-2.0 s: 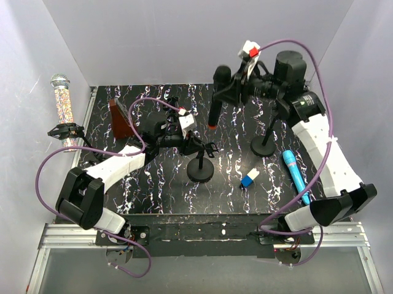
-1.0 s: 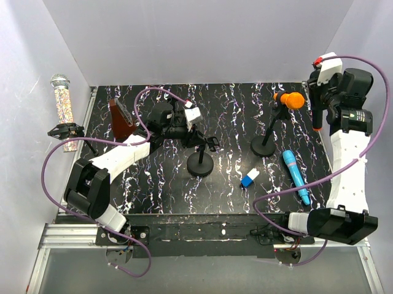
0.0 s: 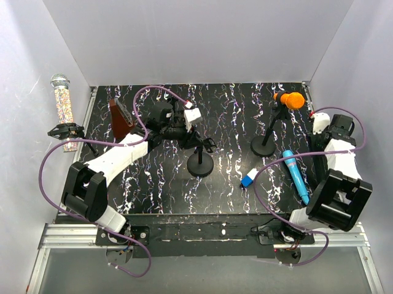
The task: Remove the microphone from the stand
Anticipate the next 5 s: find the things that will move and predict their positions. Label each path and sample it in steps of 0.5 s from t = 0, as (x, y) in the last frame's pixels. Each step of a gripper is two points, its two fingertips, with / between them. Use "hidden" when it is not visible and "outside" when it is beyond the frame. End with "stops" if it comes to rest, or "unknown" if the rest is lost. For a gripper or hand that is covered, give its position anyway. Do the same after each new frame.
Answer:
black microphone with orange end: (318, 162) (308, 178) (306, 179) (306, 181) stops
short black round-base stand: (201, 158) (201, 158) (204, 149) (207, 131) (207, 114) stops
orange microphone: (289, 100) (289, 100) (289, 100) (289, 100) (289, 100) (289, 100) (289, 100) (289, 100) (289, 100) (288, 100) (286, 91)
light blue microphone: (296, 176) (296, 176) (290, 178) (285, 179) (280, 180) (274, 182) (270, 184) (266, 186) stops
robot's left gripper: (201, 140)/(202, 143) (200, 139)/(201, 143) (202, 136)/(204, 140) (211, 115)/(213, 119) (201, 87)/(211, 100) (205, 86)/(215, 105) (221, 106)/(228, 127) (237, 90)/(243, 113) (264, 96)/(267, 119) (285, 91)/(293, 115) (293, 90)/(296, 98)
robot's right gripper: (311, 153)/(320, 151) (301, 173)/(309, 172) (304, 165)/(320, 165) (302, 164)/(319, 164) (302, 155)/(321, 153) (289, 154)/(305, 149) (282, 153)/(297, 145) (286, 137)/(302, 130) (283, 124)/(295, 117) (281, 129)/(296, 122) (282, 129)/(297, 124)

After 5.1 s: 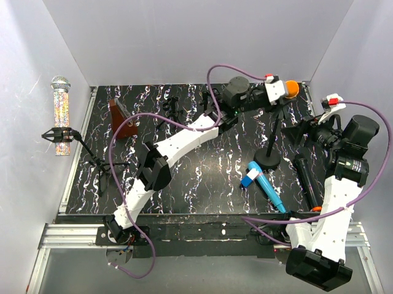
tall black round-base stand: (272, 138) (246, 127) (243, 129) (242, 130) (239, 135) (232, 136) (230, 136) (230, 136) (228, 138) (226, 138) (224, 138)
orange microphone: (286, 90) (254, 85) (250, 92) (248, 97) (237, 98) (227, 94) (227, 92) (230, 91) (232, 93) (230, 95) (227, 97)
robot's left gripper: (291, 89)/(294, 97) (263, 82)/(264, 90) (253, 78)/(258, 102) (229, 92)/(238, 117) (223, 100)/(233, 123) (213, 104)/(226, 124) (213, 101)/(228, 119) (222, 112)/(230, 122) (224, 108)/(233, 120) (224, 109)/(231, 120) (221, 111)/(226, 123)
robot's right gripper: (282, 127)/(297, 122) (276, 118)/(288, 111) (267, 111)/(278, 101) (249, 107)/(257, 87) (234, 97)/(237, 91) (219, 96)/(224, 88) (222, 94)/(229, 87) (223, 94)/(230, 87) (223, 93)/(230, 87) (218, 104)/(231, 88) (217, 110)/(224, 91)

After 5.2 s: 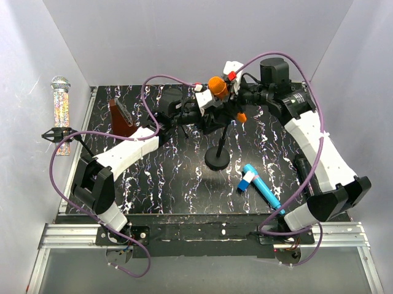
tall black round-base stand: (223, 138) (222, 139) (222, 140) (220, 141) (219, 141) (217, 139) (212, 138) stops
orange microphone: (226, 97) (227, 99) (228, 99) (229, 100) (230, 100) (236, 63) (261, 76) (269, 110) (274, 143) (279, 177) (279, 181)
robot's left gripper: (222, 112)/(226, 124) (217, 107)/(226, 123) (223, 112)/(227, 122) (222, 109)/(228, 124) (225, 114)/(228, 120) (224, 112)/(227, 120) (218, 110)/(224, 124) (210, 113)/(219, 129) (209, 113)/(217, 129) (207, 106)/(216, 125) (205, 101)/(214, 121)
robot's right gripper: (213, 110)/(218, 94) (214, 103)/(218, 95) (215, 103)/(218, 95) (216, 103)/(220, 95) (216, 102)/(220, 95) (218, 74)/(223, 67) (247, 71)/(255, 65) (281, 137)/(289, 135) (276, 167)/(283, 165) (272, 175)/(282, 172) (258, 147)/(266, 141)

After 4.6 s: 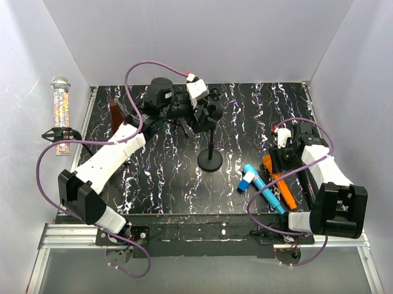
robot's left gripper: (207, 103)/(216, 122) (206, 101)/(215, 120) (207, 100)/(216, 120) (183, 109)/(194, 130) (173, 136)/(184, 153) (201, 136)/(208, 144) (210, 138)/(213, 142) (209, 134)/(212, 138) (200, 134)/(210, 143) (210, 140)/(212, 143) (206, 135)/(216, 146)
robot's right gripper: (272, 171)/(283, 168) (251, 147)/(258, 140) (220, 137)/(225, 128) (208, 130)/(212, 122) (207, 118)/(209, 116) (208, 112)/(211, 111) (212, 110)/(215, 109) (221, 107)/(224, 108) (221, 111)/(224, 113) (217, 114)/(220, 116) (227, 115)/(231, 118)

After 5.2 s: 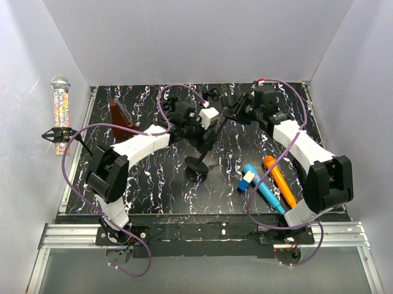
robot's left gripper: (202, 137)/(212, 149) (213, 147)/(214, 149) (209, 137)/(212, 140) (201, 137)/(211, 145) (212, 143)/(214, 146) (205, 134)/(216, 144) (209, 138)/(212, 141) (212, 140)/(215, 143) (214, 127)/(216, 130) (204, 134)/(211, 140) (215, 145)/(216, 147)

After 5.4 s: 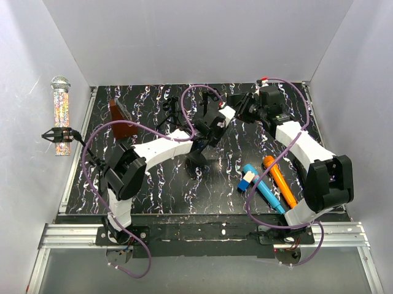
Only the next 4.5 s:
tall black round-base stand: (212, 134) (207, 134) (213, 135) (218, 131) (237, 108) (244, 107) stops
robot's left gripper: (210, 134)/(216, 138) (208, 139)/(213, 143) (216, 134)/(219, 137) (211, 128)/(224, 139) (213, 123)/(224, 138) (212, 122)/(223, 136) (210, 123)/(222, 137) (210, 118)/(222, 133) (223, 90)/(236, 105) (236, 87)/(247, 100)
robot's right gripper: (228, 113)/(231, 115) (219, 115)/(223, 116) (228, 114)/(231, 116) (229, 110)/(233, 110) (242, 88)/(246, 86) (246, 90)/(250, 89) (245, 97)/(249, 95) (244, 112)/(253, 109) (248, 89)/(260, 86) (248, 76)/(260, 76)

